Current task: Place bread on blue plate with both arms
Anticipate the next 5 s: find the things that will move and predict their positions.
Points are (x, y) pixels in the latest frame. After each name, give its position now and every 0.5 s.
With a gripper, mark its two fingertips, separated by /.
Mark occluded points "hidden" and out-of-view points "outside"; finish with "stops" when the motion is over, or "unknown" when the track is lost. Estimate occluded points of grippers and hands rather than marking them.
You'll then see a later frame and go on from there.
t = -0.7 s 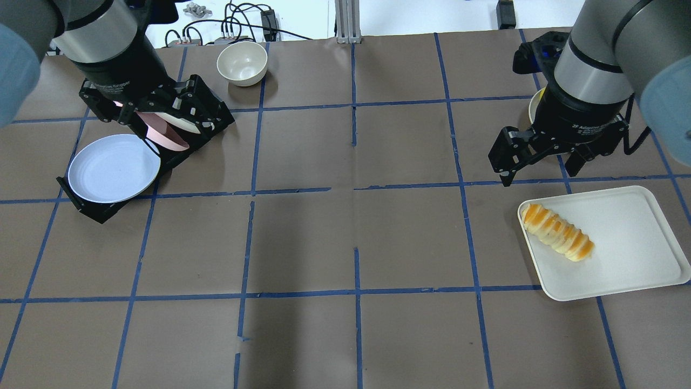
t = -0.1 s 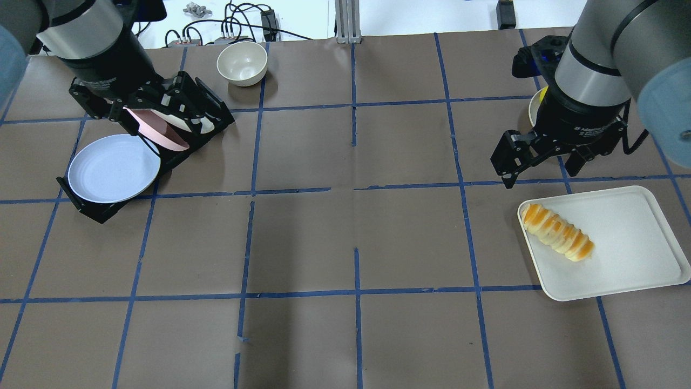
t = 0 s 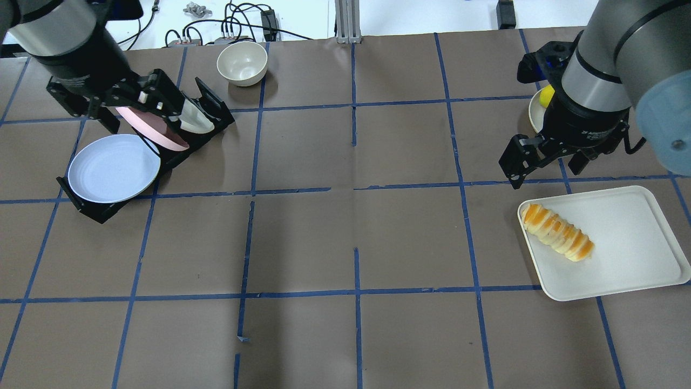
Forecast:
blue plate: (113, 169) (113, 169) (113, 169) (113, 169) (113, 169) (113, 169) (110, 169) (95, 171) (80, 173) (109, 175) (168, 177)
striped bread roll: (558, 231) (558, 231) (558, 231) (558, 231) (558, 231) (568, 225) (570, 219) (546, 212) (521, 205) (510, 202) (510, 203)
robot's left gripper: (121, 129)/(177, 129) (43, 134)/(90, 132) (14, 147)/(49, 146) (31, 155)/(57, 153) (66, 171)/(85, 161) (76, 176)/(93, 166) (82, 173)/(86, 171) (74, 165)/(76, 165) (51, 167)/(52, 166) (24, 175)/(26, 174) (61, 181)/(64, 180)
robot's right gripper: (515, 184)/(570, 172) (528, 203)/(575, 190) (534, 207)/(571, 185) (534, 212)/(567, 193) (527, 221)/(559, 203) (533, 224)/(546, 217) (557, 196)/(561, 195) (565, 172)/(570, 171) (494, 171)/(500, 169) (479, 177)/(485, 175) (479, 177)/(485, 176)

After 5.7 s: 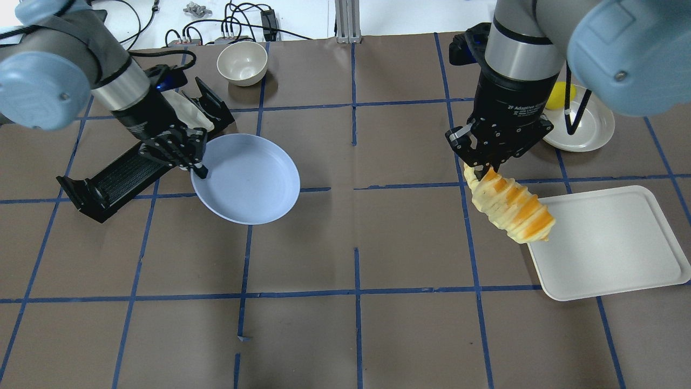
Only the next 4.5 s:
blue plate: (246, 179) (287, 184) (327, 188) (351, 191) stops
striped bread roll: (510, 203) (495, 197) (480, 191) (452, 183) (404, 178) (371, 180) (361, 174) stops
robot's left gripper: (201, 176)/(204, 175) (283, 177)/(286, 177) (306, 184)/(309, 183) (304, 182)/(320, 179) (250, 161)/(287, 152) (186, 154)/(232, 149) (150, 132)/(204, 131) (136, 128)/(192, 131) (134, 123)/(191, 121) (128, 126)/(186, 123)
robot's right gripper: (480, 178)/(487, 177) (481, 178)/(487, 177) (473, 173)/(479, 171) (426, 159)/(431, 158) (384, 158)/(388, 156) (355, 162)/(359, 161) (337, 154)/(358, 147) (352, 145)/(389, 133) (440, 125)/(486, 114) (521, 147)/(578, 139)

